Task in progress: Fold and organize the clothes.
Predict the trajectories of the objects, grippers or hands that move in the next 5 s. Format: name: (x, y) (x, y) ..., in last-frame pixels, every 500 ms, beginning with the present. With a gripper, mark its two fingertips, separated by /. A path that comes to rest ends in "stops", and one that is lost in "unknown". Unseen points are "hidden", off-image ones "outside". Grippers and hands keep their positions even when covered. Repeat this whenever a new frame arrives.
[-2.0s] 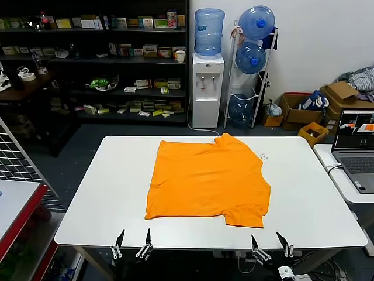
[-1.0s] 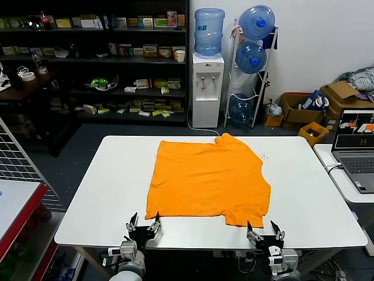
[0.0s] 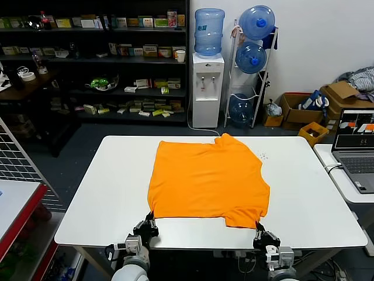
orange T-shirt: (208, 183) (209, 193) (210, 196) (208, 185) (208, 183) (209, 183) (209, 184) (209, 184) (210, 184) (209, 190) (207, 200)
robot's left gripper: (150, 211)/(153, 211) (145, 215)/(146, 215) (145, 219)/(146, 219) (147, 202)/(148, 202) (148, 192)/(152, 192) (138, 192)/(155, 192) (136, 208)/(157, 206) (137, 206)/(155, 204) (144, 204)/(151, 204) (144, 203)/(145, 203) (138, 220)/(139, 220)
robot's right gripper: (259, 223)/(257, 223) (268, 236)/(266, 236) (272, 224)/(269, 224) (266, 188)/(264, 187) (260, 174)/(254, 174) (270, 180)/(251, 181) (274, 208)/(252, 209) (268, 213)/(255, 213) (266, 214)/(264, 214) (275, 217)/(274, 217) (281, 242)/(278, 242)

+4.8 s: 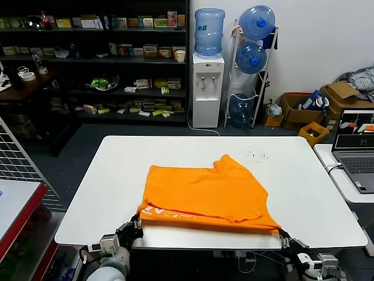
orange T-shirt: (207, 196) (207, 207) (207, 207) (207, 207) (207, 207) (207, 207) (207, 206) (207, 206) (207, 211) (207, 215) (207, 218)
robot's left gripper: (137, 210)/(139, 210) (132, 224)/(139, 223) (125, 188)/(144, 187) (132, 167)/(151, 166) (138, 168)/(156, 167) (144, 170)/(155, 170) (152, 172)/(153, 172) (149, 169)/(150, 168) (150, 176)/(152, 176) (149, 190)/(151, 190) (142, 202)/(156, 202)
robot's right gripper: (281, 231)/(279, 231) (290, 237)/(278, 237) (277, 183)/(256, 184) (246, 156)/(228, 156) (239, 163)/(222, 163) (232, 166)/(225, 166) (231, 163)/(230, 163) (239, 164)/(238, 164) (249, 180)/(247, 180) (256, 200)/(253, 200) (265, 207)/(249, 208)

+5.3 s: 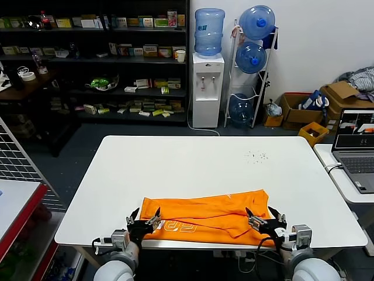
orange T-shirt: (207, 218) (207, 218) (206, 219) (169, 214) (137, 212) (149, 213) (154, 212) stops
robot's left gripper: (139, 207)/(160, 206) (141, 212)/(153, 211) (146, 211)/(148, 211) (112, 199)/(113, 199) (73, 193)/(75, 193) (135, 200)/(137, 199) (162, 191)/(164, 190) (155, 193)/(168, 190) (119, 196)/(139, 193) (114, 202)/(133, 201) (125, 204)/(132, 203)
robot's right gripper: (270, 208)/(247, 209) (270, 210)/(248, 211) (272, 209)/(249, 209) (270, 205)/(247, 205) (268, 206)/(246, 205) (269, 212)/(246, 211) (268, 214)/(245, 212) stops

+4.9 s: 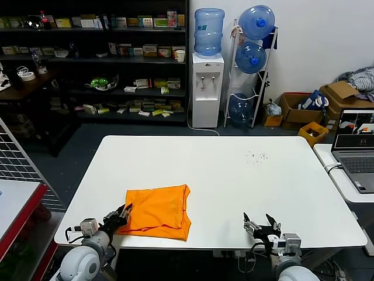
orange T-shirt: (155, 212) (151, 212) (131, 206) (99, 201) (111, 200) (158, 202) (206, 204) (208, 205) stops
robot's left gripper: (123, 204)/(132, 203) (127, 200)/(129, 200) (115, 183)/(116, 183) (74, 175)/(75, 175) (107, 183)/(109, 183) (198, 187)/(199, 187) (234, 188)/(235, 188) (202, 181)/(214, 179) (137, 199)/(160, 198) (114, 206)/(140, 207) (107, 210)/(134, 210)
robot's right gripper: (267, 216)/(245, 214) (268, 216)/(245, 214) (268, 212)/(246, 211) (270, 211)/(247, 209) (275, 214)/(252, 212) (286, 220)/(261, 216) (298, 216)/(272, 212) (297, 207)/(271, 208) (284, 206)/(259, 209) (291, 209)/(265, 211) (296, 211)/(269, 212)

